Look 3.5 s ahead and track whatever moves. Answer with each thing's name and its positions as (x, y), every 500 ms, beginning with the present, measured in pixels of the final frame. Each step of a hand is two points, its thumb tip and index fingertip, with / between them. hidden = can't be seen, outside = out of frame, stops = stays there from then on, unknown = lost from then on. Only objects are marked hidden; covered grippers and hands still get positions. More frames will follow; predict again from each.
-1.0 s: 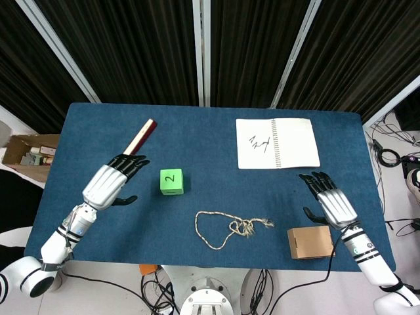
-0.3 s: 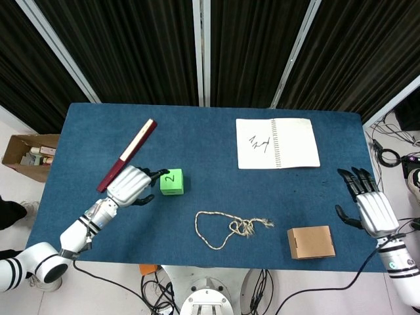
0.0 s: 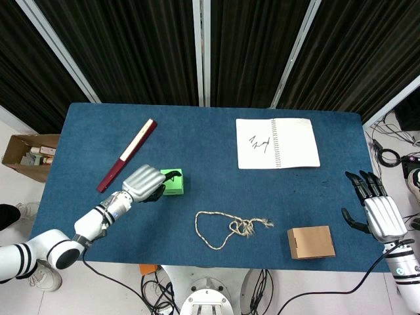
green cube marked 2: (172, 182) (172, 182) (172, 182) (163, 183) (154, 185) (150, 189) (149, 192) (148, 192)
left hand: (164, 187)/(181, 175) (176, 182)/(192, 172) (171, 186)/(185, 171) (155, 186)/(165, 169) (139, 190)/(148, 172) (129, 200)/(138, 181) (124, 204)/(135, 185) (110, 185)/(116, 159)
right hand: (343, 209)/(346, 173) (341, 209)/(345, 173) (343, 210)/(346, 174) (341, 210)/(343, 174) (338, 210)/(339, 174) (335, 209)/(336, 173) (335, 209)/(336, 173) (342, 208)/(345, 172)

